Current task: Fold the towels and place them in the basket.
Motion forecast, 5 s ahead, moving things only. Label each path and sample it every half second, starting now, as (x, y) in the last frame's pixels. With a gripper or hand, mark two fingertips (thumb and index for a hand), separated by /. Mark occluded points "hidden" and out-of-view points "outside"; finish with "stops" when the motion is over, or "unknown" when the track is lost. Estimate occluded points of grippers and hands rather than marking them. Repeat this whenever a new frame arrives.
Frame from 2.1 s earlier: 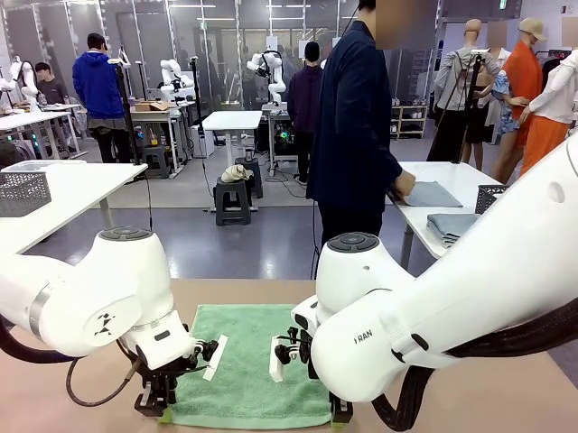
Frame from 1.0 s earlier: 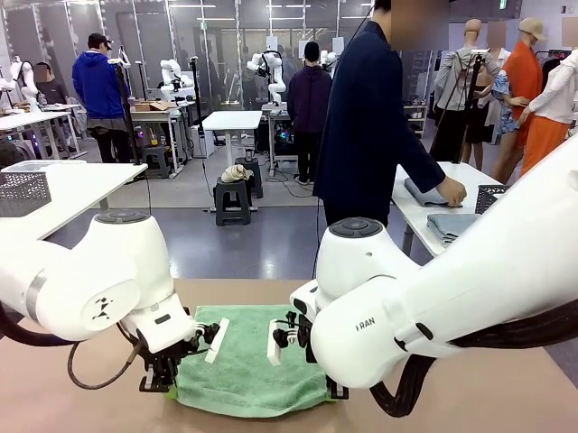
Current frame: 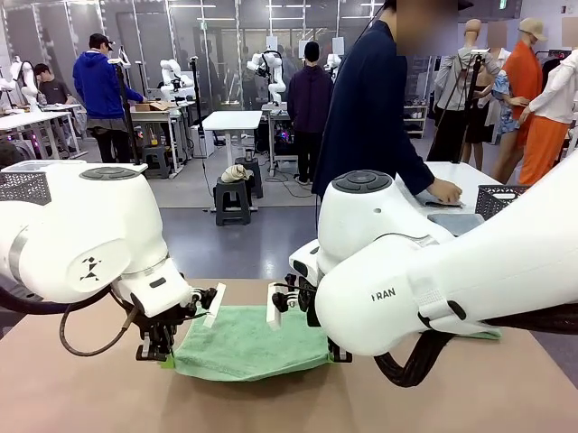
green towel: (253, 343) (256, 339) (256, 339) (257, 335) (259, 332) stops
gray towel: (433, 194) (435, 194) (435, 193) hidden hidden hidden hidden hidden hidden (461, 225) (461, 225)
hand on the left: (456, 197)/(458, 203) (438, 198)/(436, 204) (432, 190)/(433, 198) outside outside (415, 187)/(418, 194) outside outside outside outside outside
hand on the right: outside (419, 176)/(424, 179) (419, 176)/(424, 180) (415, 167)/(423, 169) (418, 156)/(432, 152) (423, 163)/(437, 160) outside outside outside outside outside
robot's left gripper: (169, 366)/(170, 364) (169, 362)/(169, 360) (174, 339)/(175, 338) (187, 320)/(188, 318) (193, 318)/(193, 316) (197, 318)/(197, 316) (198, 320)/(201, 310) (198, 308)/(203, 285) (185, 289)/(192, 265) (138, 274)/(152, 249) (109, 264)/(122, 239)
robot's right gripper: (332, 358)/(332, 360) (332, 352)/(332, 353) (330, 326)/(330, 328) (325, 313)/(325, 315) (327, 310)/(327, 311) (326, 309)/(326, 311) (327, 308)/(327, 316) (324, 285)/(326, 308) (332, 269)/(333, 295) (348, 259)/(347, 288) (357, 263)/(354, 292)

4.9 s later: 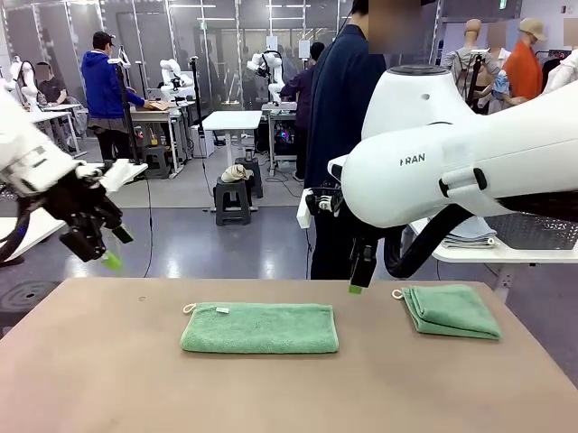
hand on the left: outside outside outside outside outside outside (483, 236)/(491, 244) outside (440, 194)/(443, 200) outside outside
robot's left gripper: (116, 267)/(129, 242) (81, 264)/(95, 240) (80, 267)/(92, 244) (79, 262)/(90, 239) (81, 264)/(96, 243) (75, 262)/(94, 241) stops
robot's right gripper: (357, 261)/(353, 290) (357, 268)/(345, 292) (343, 260)/(308, 264) (345, 264)/(308, 263) (346, 264)/(308, 263) (359, 283)/(319, 276) (357, 298)/(318, 291) (355, 319)/(320, 313) (353, 313)/(320, 308) (343, 317)/(311, 311) (341, 325)/(311, 319)

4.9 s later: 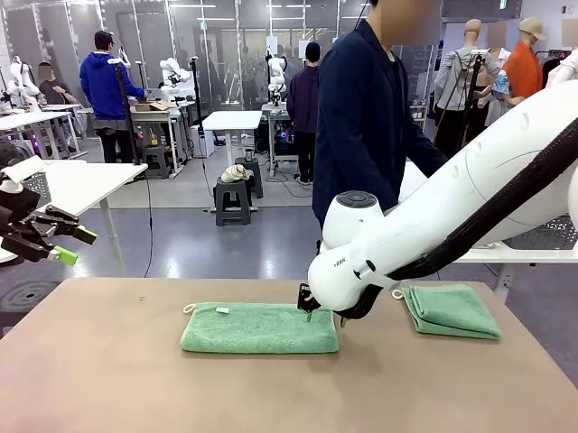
green towel: (260, 328) (260, 328) (260, 328) (260, 328) (262, 328) (265, 328) (281, 328) (285, 325) (277, 320) (267, 322) (261, 324)
dark gray plastic basket: (533, 216) (517, 210) hidden (455, 183) (450, 181) (450, 181) (450, 181) (450, 181) hidden hidden hidden
hand on the left: outside outside outside outside outside (452, 173)/(449, 184) (475, 150)/(475, 159) (485, 129)/(485, 138) (471, 138)/(471, 147) outside outside
hand on the right: outside outside (431, 174)/(442, 170) (421, 167)/(433, 164) (420, 159)/(433, 158) outside (421, 163)/(438, 160) (421, 162)/(437, 160) (417, 164)/(431, 160) outside outside
robot's right gripper: (341, 325)/(310, 318) (340, 326)/(315, 321) (337, 326)/(320, 322) (333, 329)/(324, 327) (329, 328)/(328, 328) (331, 328)/(329, 328) (348, 315)/(347, 315) (348, 302)/(347, 302) (327, 272)/(325, 271) (294, 270)/(292, 270) (252, 286)/(250, 286)

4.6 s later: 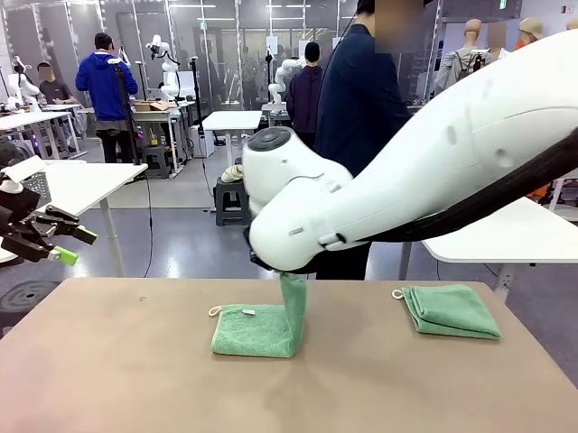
green towel: (265, 323) (260, 325) (256, 326) stops
hand on the left: outside outside outside outside (368, 262)/(363, 269) (375, 242)/(368, 248) (363, 243)/(357, 249) outside outside outside (225, 236)/(220, 244)
robot's right gripper: (287, 274)/(285, 274) (248, 287)/(246, 287) (239, 303)/(237, 303) (234, 310)/(220, 310) (239, 304)/(215, 302) (266, 288)/(240, 285) (302, 290)/(275, 284) (302, 292)/(276, 286) (302, 292)/(276, 286) (302, 292)/(276, 286) (312, 304)/(278, 297)

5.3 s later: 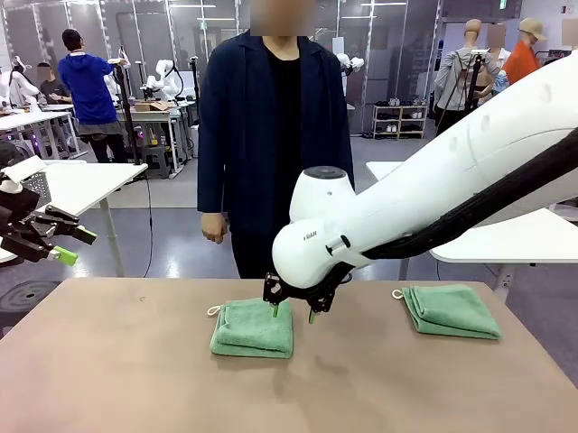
green towel: (253, 327) (253, 327) (253, 327) (253, 327) (253, 327) (254, 327) (269, 323) (330, 306) (393, 291) (415, 282) (426, 282)
hand on the left: (224, 235)/(219, 243) (250, 236)/(245, 243) (271, 235)/(266, 243) (275, 233)/(269, 240) (270, 234)/(264, 241) (263, 235)/(258, 242) (260, 235)/(256, 243) (261, 235)/(256, 242) (262, 235)/(258, 242) (265, 235)/(260, 242) (268, 235)/(264, 242)
robot's right gripper: (309, 318)/(276, 311) (303, 323)/(271, 316) (299, 328)/(270, 321) (290, 328)/(280, 326) (288, 329)/(282, 327) (287, 327)/(285, 327) (290, 324)/(288, 323) (348, 279)/(346, 279) (403, 260)/(401, 260) (420, 249)/(418, 249) (440, 253)/(438, 253)

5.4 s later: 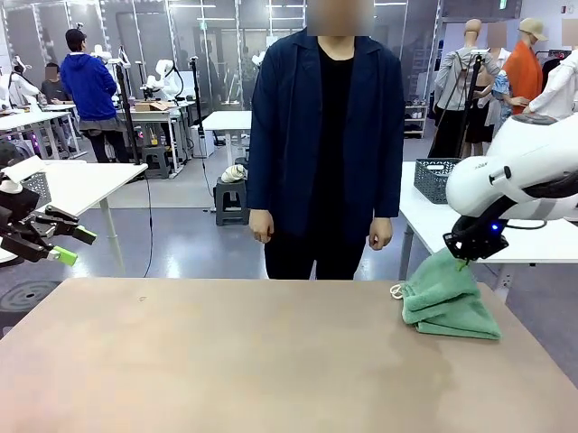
green towel: (438, 286) (447, 288) (449, 290) (449, 294) stops
hand on the left: (271, 235)/(266, 243) (276, 235)/(270, 242) (277, 235)/(272, 244) (261, 243)/(256, 251) (248, 249)/(243, 257) (243, 254)/(239, 262) (262, 256)/(257, 263) (273, 256)/(268, 264) (283, 257)/(277, 265) (291, 258)/(285, 266) (294, 256)/(288, 264)
hand on the right: (372, 243)/(377, 250) (378, 244)/(382, 251) (383, 245)/(387, 253) (365, 243)/(369, 251) (355, 243)/(359, 250) (354, 244)/(358, 251) (369, 252)/(375, 259) (382, 257)/(388, 264) (391, 260)/(397, 268) (407, 260)/(411, 267) (438, 252)/(438, 258)
robot's right gripper: (461, 267)/(459, 267) (475, 277)/(473, 277) (477, 284)/(475, 284) (485, 291)/(470, 289) (496, 266)/(474, 262) (529, 211)/(503, 207) (566, 187)/(535, 184) outside/(546, 181) stops

